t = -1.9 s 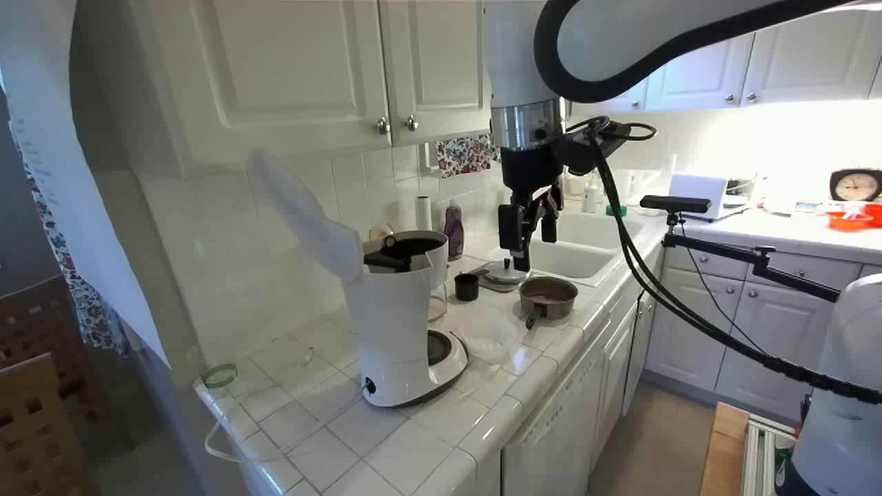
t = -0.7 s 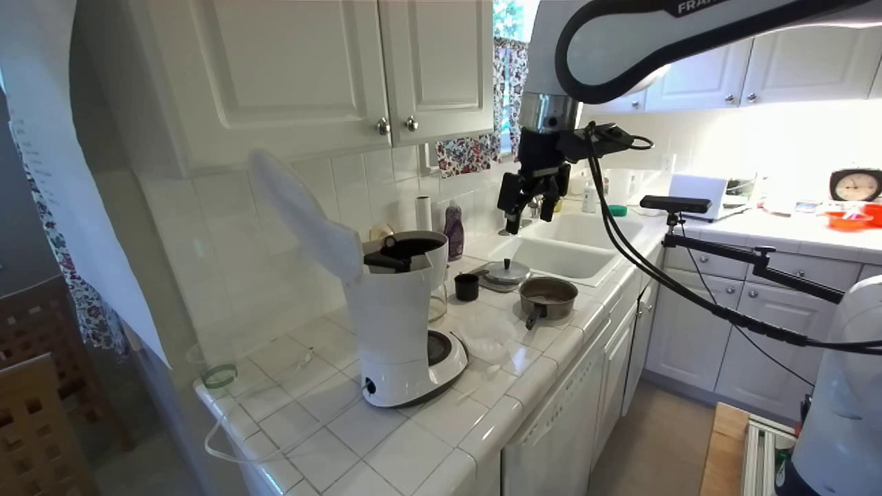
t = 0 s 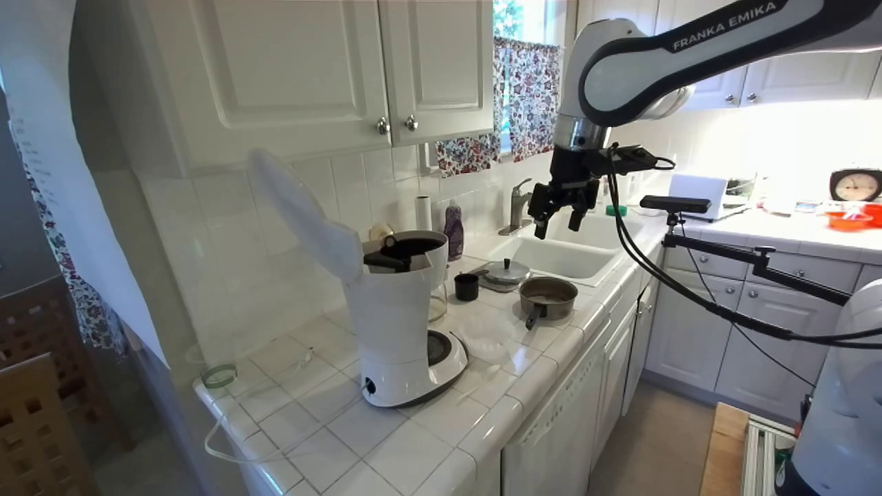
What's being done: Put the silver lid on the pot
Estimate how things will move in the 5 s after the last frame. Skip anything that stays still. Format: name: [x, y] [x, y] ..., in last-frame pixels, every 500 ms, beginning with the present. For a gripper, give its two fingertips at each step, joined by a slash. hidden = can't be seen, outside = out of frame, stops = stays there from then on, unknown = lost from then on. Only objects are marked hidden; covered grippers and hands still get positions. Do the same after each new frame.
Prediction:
gripper: [572, 229]/[541, 237] [573, 230]/[542, 238] [580, 224]/[545, 228] [586, 225]/[555, 229] [588, 229]/[563, 236] [589, 231]/[563, 238] [590, 230]/[565, 238] [596, 226]/[569, 232] [583, 228]/[559, 236] stops

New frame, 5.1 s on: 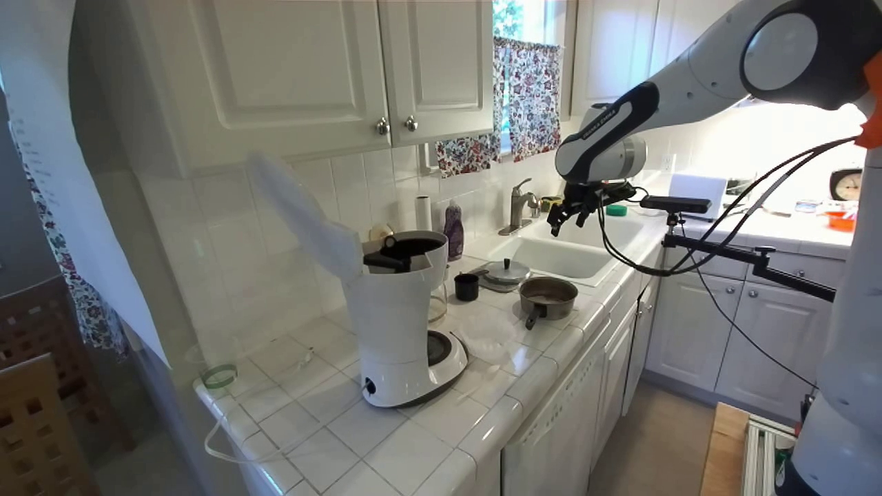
gripper: [578, 226]/[555, 235] [576, 226]/[553, 232] [573, 229]/[551, 235] [563, 232]/[542, 239] [550, 238]/[530, 246] [552, 238]/[531, 246] [549, 240]/[529, 248] [535, 245]/[517, 253] [528, 249]/[511, 258] [521, 252]/[506, 261] [515, 252]/[501, 261]

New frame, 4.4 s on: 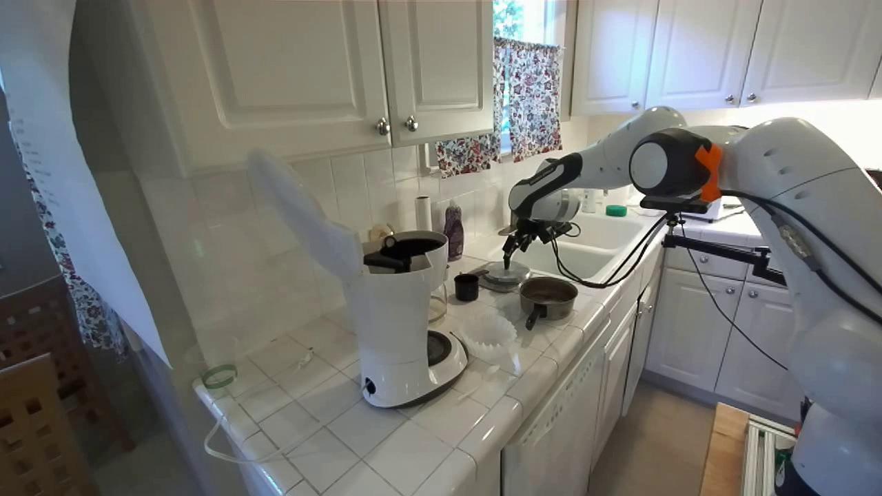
silver lid: [506, 271] [506, 271] [506, 271] [506, 271] [506, 270] [508, 263] [510, 255] [515, 253] [523, 256] [529, 261] [533, 268]
gripper: [523, 251]/[507, 260] [516, 252]/[502, 261] [511, 257]/[499, 265] [506, 262]/[501, 265] [506, 262]/[502, 264] [505, 254]/[502, 257] [508, 243]/[504, 245] [514, 241]/[509, 243] [524, 244]/[519, 246] [529, 249]/[523, 251] [532, 254]/[526, 257]

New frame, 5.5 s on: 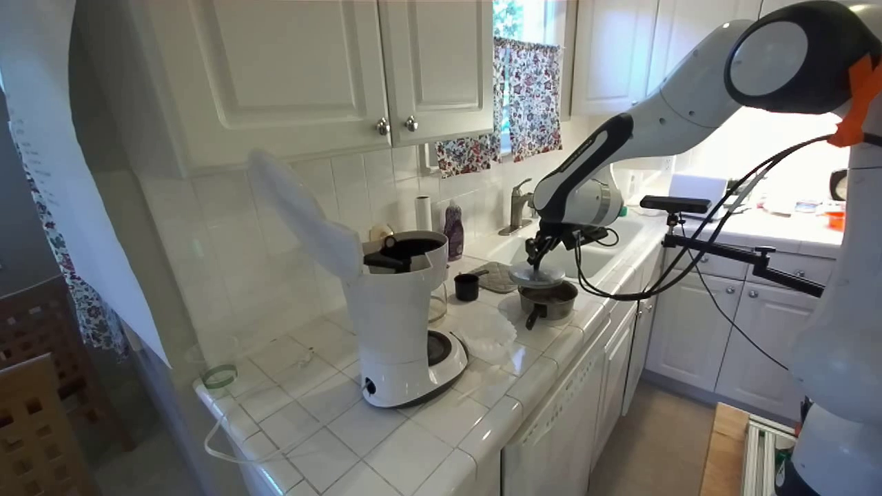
gripper: [536, 261]/[530, 263] [541, 266]/[535, 269] [544, 270]/[538, 272] [548, 272]/[542, 274] [548, 271]/[542, 274] [548, 273]/[542, 275] [548, 274]/[542, 276] [553, 271]/[540, 276] [556, 263]/[534, 272] [551, 270]/[538, 275] [548, 275]/[543, 277]

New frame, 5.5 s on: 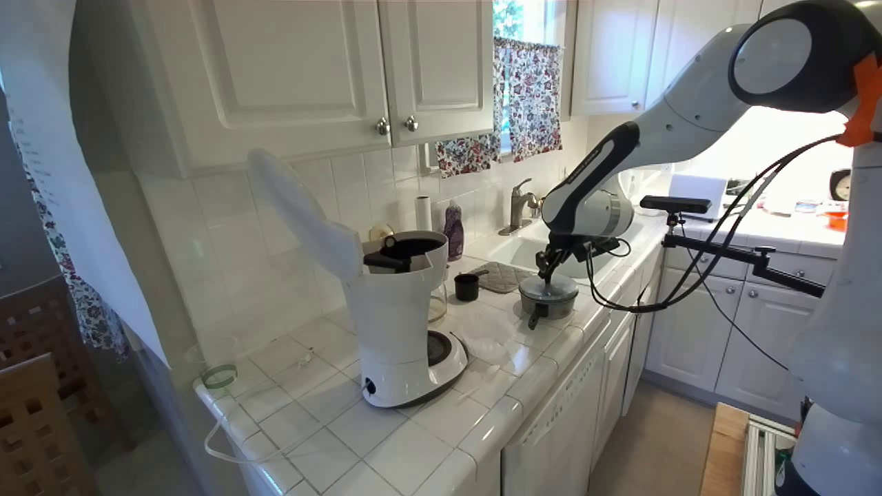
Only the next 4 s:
gripper: [547, 274]/[541, 276] [546, 267]/[540, 270] [546, 267]/[540, 270] [543, 269]/[537, 271] [543, 270]/[538, 272] [545, 273]/[539, 275] [548, 271]/[538, 276] [556, 265]/[534, 273] [582, 260]/[558, 269]

